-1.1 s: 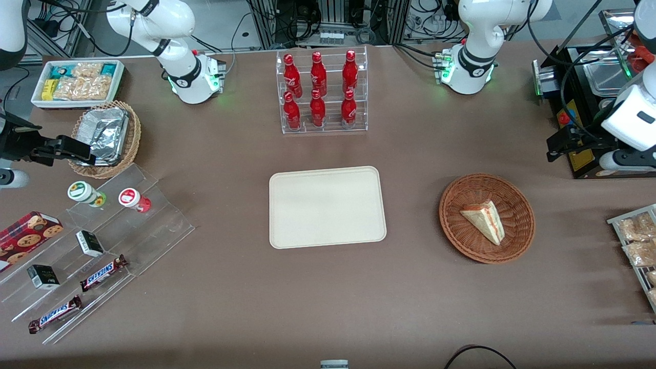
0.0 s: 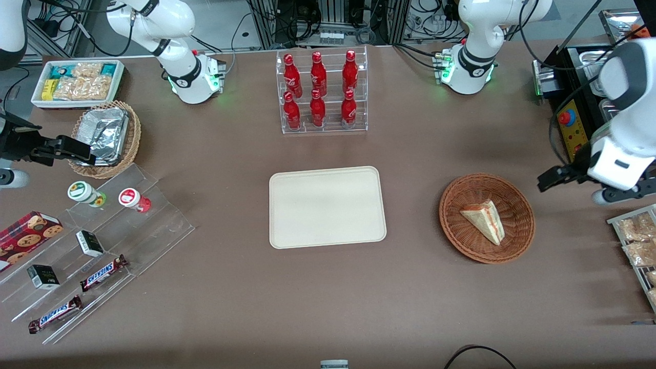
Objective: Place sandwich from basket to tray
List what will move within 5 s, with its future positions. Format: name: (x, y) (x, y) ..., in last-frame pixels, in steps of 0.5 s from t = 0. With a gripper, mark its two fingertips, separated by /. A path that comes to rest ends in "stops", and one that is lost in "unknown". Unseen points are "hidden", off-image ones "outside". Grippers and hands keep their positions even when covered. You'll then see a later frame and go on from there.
triangular sandwich: (485, 221) (485, 221) (485, 221) (485, 221) (475, 218) (448, 210) (420, 201) (378, 197) (340, 202) (325, 206) (323, 205)
gripper: (542, 188)/(576, 180) (509, 210)/(531, 193) (488, 217)/(508, 200) (479, 220)/(498, 203) (478, 218)/(490, 207) (484, 210)/(490, 205) (446, 186)/(452, 184) (373, 175)/(379, 174) (336, 184)/(342, 184) (323, 190)/(328, 189) (321, 193)/(326, 193)

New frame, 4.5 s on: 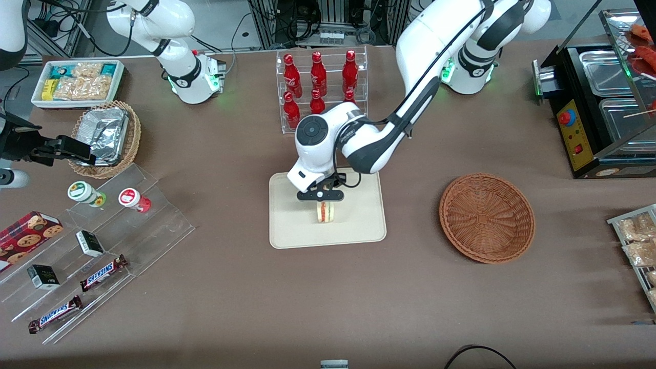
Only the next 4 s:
gripper: (323, 189)/(328, 189) (321, 193)/(326, 193) (314, 195)/(329, 195) (316, 194)/(347, 186) (376, 186)/(410, 173) (459, 173)/(498, 164) (526, 154)/(566, 152) (532, 157)/(572, 156) (543, 157)/(585, 158)

